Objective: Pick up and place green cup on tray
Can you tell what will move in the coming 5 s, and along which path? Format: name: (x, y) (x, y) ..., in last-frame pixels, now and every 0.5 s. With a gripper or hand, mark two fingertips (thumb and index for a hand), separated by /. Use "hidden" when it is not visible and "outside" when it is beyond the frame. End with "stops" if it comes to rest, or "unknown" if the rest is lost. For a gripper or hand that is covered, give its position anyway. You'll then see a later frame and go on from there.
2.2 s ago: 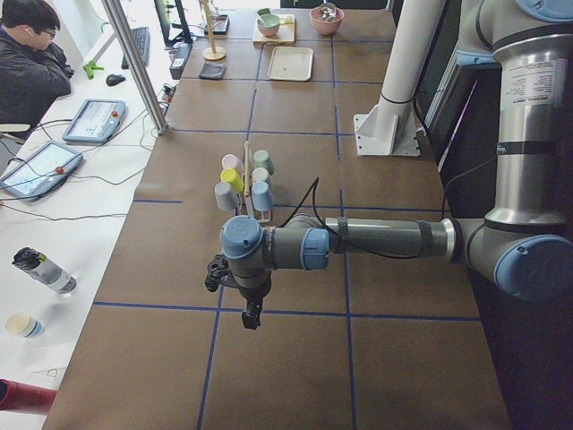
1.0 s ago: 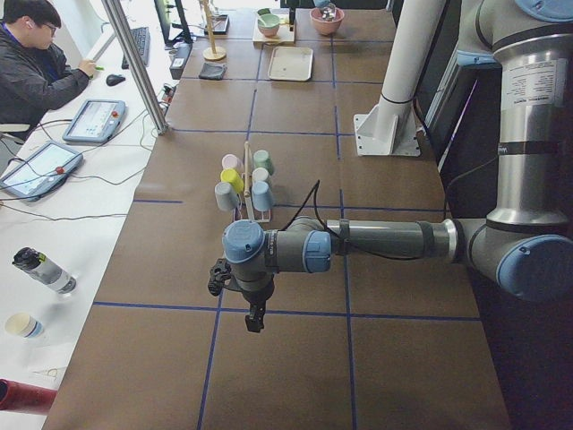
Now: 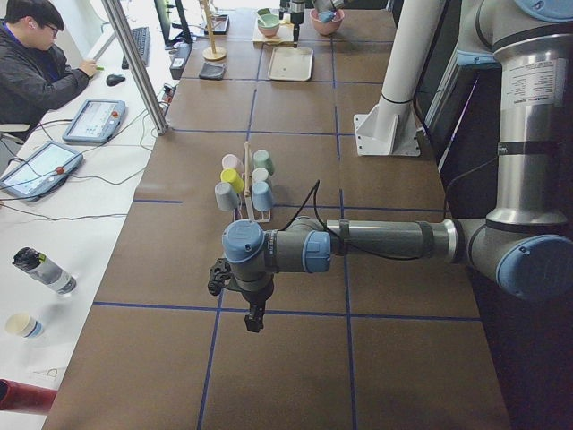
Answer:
cream rectangular tray: (291, 64) (292, 64) (292, 65) (291, 68) (281, 79) (271, 91) (270, 108) (276, 119) (283, 130) stops
robot's right gripper: (294, 48)/(294, 42) (294, 51)/(294, 45) (294, 50)/(294, 49) (293, 49)/(293, 49) (285, 52)/(285, 52) (276, 70)/(276, 70) (276, 93)/(276, 93) (284, 105)/(284, 105) (288, 109)/(288, 109) (289, 110)/(289, 109) (282, 103)/(283, 98)

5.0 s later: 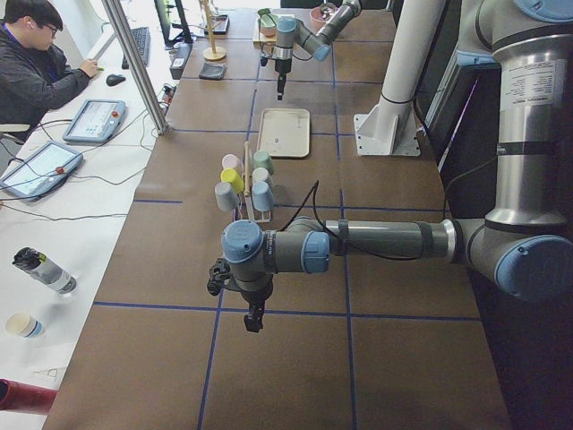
robot's left gripper: (259, 326)/(268, 295) (257, 323)/(266, 292) (256, 322)/(265, 291) (252, 318)/(262, 287) (234, 306)/(248, 277) (222, 285)/(238, 258) (202, 217)/(226, 200) (204, 166)/(231, 160) (214, 134)/(241, 140) (234, 123)/(256, 139) (244, 123)/(259, 141)
robot's right gripper: (281, 102)/(282, 98) (274, 77)/(274, 68) (275, 40)/(271, 29) (287, 12)/(281, 4) (299, 2)/outside stops

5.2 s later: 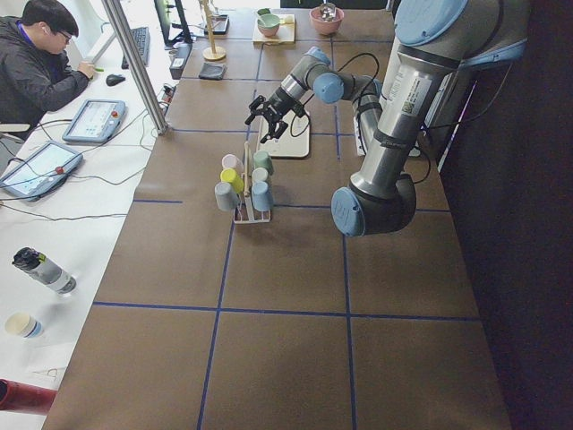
green cup: (263, 163) (263, 163) (263, 163) (263, 163) (263, 163) (263, 163) (263, 163) (262, 160) (261, 154) (260, 146) (262, 136)
robot's left gripper: (247, 126)/(261, 144) (252, 133)/(265, 149) (255, 139)/(268, 155) (257, 148)/(269, 164) (256, 155)/(269, 171) (255, 162)/(267, 178) (254, 165)/(266, 179) (254, 165)/(263, 177) (253, 158)/(261, 169) (252, 148)/(260, 160) (254, 136)/(263, 150)

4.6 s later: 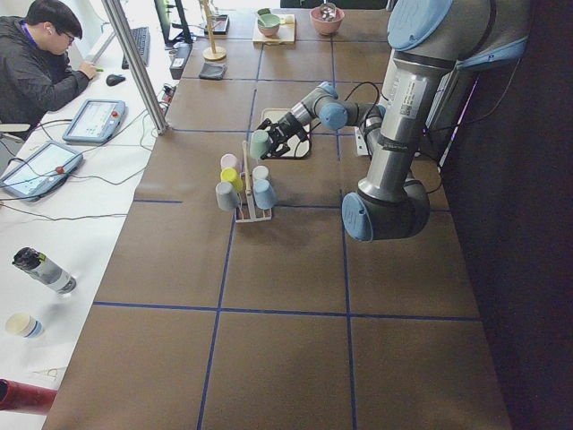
green cup: (260, 144) (263, 134) (267, 126) (271, 122) (276, 117) (278, 116) (278, 116) (278, 117) (277, 120) (276, 123) (275, 125)
robot's left gripper: (252, 147)/(260, 160) (254, 132)/(263, 147) (261, 125)/(274, 138) (267, 117)/(280, 124) (266, 117)/(277, 116) (267, 119)/(277, 113) (268, 117)/(277, 108) (266, 117)/(274, 110) (265, 122)/(273, 114) stops

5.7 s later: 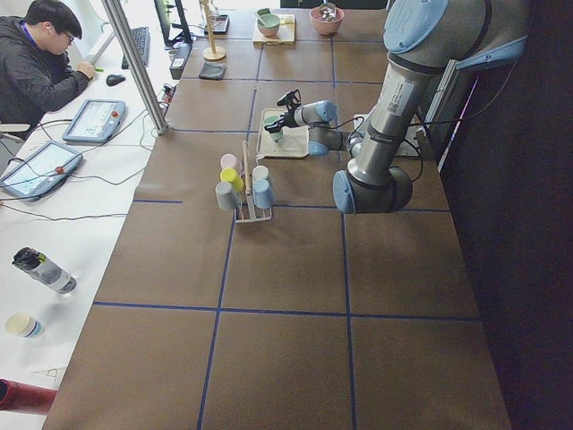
robot's left gripper: (266, 128)/(276, 119) (269, 127)/(279, 118) (270, 128)/(281, 118) (271, 119)/(285, 111) (270, 117)/(285, 109) (260, 117)/(277, 111) (247, 117)/(267, 119) (227, 139)/(251, 143) (204, 193)/(229, 182) (224, 276)/(240, 249) (260, 316)/(270, 285)

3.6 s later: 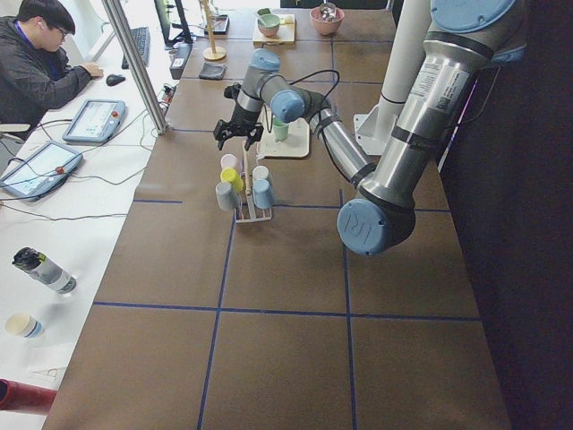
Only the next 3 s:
seated person's hand: (98, 68)/(103, 72) (93, 66)/(98, 70) (89, 64)/(94, 68) (81, 61)/(86, 65) (60, 53)/(65, 56) (38, 45)/(44, 48) (20, 38)/(26, 41)
robot's left gripper: (221, 149)/(245, 150) (202, 213)/(226, 198) (232, 288)/(247, 260) (264, 320)/(274, 289) stops

